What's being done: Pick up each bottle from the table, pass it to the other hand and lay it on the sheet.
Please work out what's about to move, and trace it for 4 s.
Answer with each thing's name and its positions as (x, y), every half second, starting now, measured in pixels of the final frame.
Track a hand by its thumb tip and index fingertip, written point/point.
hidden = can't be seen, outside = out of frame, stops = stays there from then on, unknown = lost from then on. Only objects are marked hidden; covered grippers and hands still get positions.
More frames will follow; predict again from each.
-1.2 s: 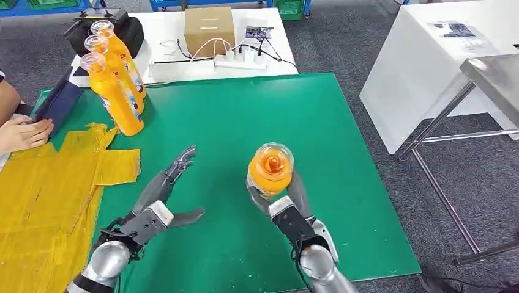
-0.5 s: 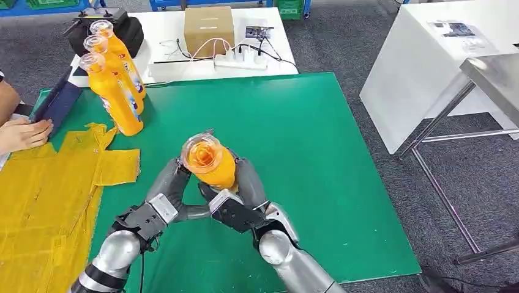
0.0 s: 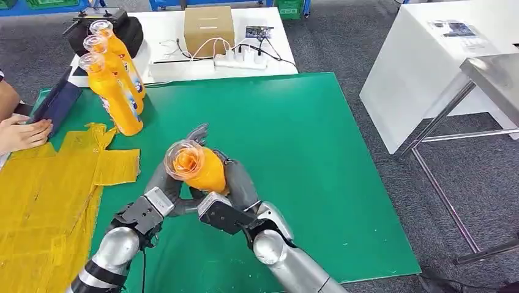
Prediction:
orange drink bottle: (200, 168) (198, 169) (198, 171) (162, 152) (109, 137) (78, 146) (68, 160) (88, 128) (88, 127)
left robot hand: (210, 202)/(207, 125) (212, 196)/(209, 138) (215, 192)/(214, 149) (183, 168)/(168, 127) (141, 148)/(130, 111) (116, 153)/(114, 121) (104, 162)/(100, 134) (114, 161)/(109, 129) (130, 138)/(109, 101)
right robot hand: (192, 189)/(212, 152) (189, 193)/(212, 156) (189, 202)/(214, 155) (223, 197)/(258, 134) (261, 187)/(307, 126) (291, 182)/(341, 127) (307, 178)/(355, 130) (305, 180)/(352, 134) (305, 186)/(350, 140)
human hand: (28, 117)/(49, 121) (29, 117)/(50, 121) (29, 117)/(50, 121) (29, 117)/(50, 121) (29, 117)/(50, 122) (29, 117)/(49, 122) (29, 117)/(51, 121) (26, 113)/(46, 124) (71, 108)/(75, 133)

